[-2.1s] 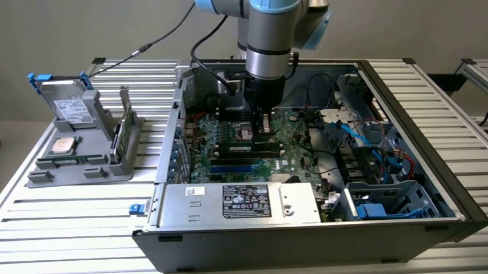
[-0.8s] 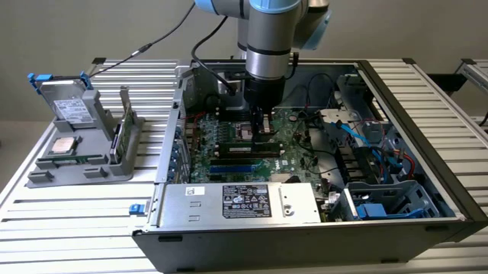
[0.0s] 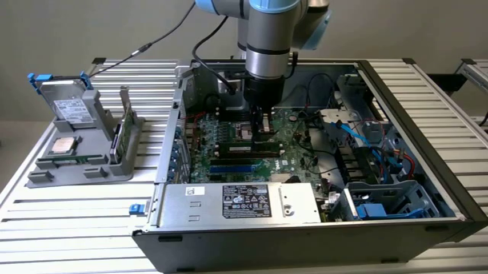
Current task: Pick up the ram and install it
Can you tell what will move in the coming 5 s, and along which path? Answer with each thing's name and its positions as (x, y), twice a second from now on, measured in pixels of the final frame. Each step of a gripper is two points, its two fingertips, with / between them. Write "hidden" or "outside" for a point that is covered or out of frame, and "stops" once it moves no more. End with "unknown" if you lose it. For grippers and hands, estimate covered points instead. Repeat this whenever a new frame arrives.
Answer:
gripper: (256, 147)/(256, 148) (256, 147)/(256, 148) (256, 148)/(256, 149) (256, 148)/(256, 149) (255, 147)/(256, 149) (254, 144)/(257, 152) (254, 140)/(258, 153) (254, 133)/(259, 148) (254, 132)/(259, 147) (255, 135)/(258, 145) (256, 138)/(257, 143)

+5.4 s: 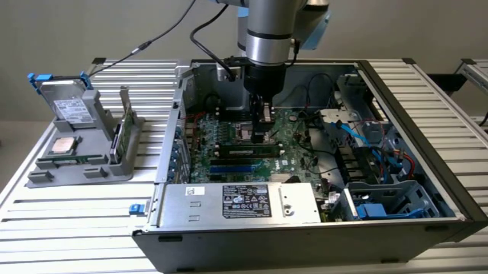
gripper: (256, 140)/(256, 141) (256, 140)/(256, 140) (256, 140)/(256, 140) (257, 140)/(257, 141) (262, 141)/(262, 141) (266, 142)/(266, 142) (266, 144)/(266, 144) (265, 146)/(265, 146) (265, 147)/(265, 147) (265, 146)/(265, 146) (261, 144)/(261, 144)

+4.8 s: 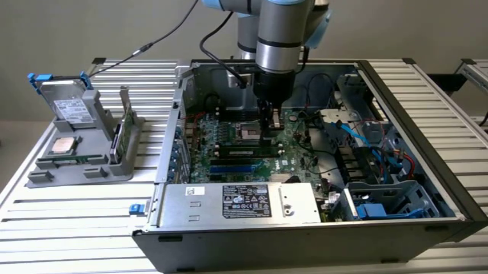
gripper: (263, 144)/(263, 144) (257, 144)/(257, 144) (250, 144)/(250, 144) (246, 145)/(246, 145) (246, 146)/(246, 146) (246, 147)/(246, 147) (246, 147)/(246, 148) (248, 146)/(248, 146) (251, 145)/(251, 145) stops

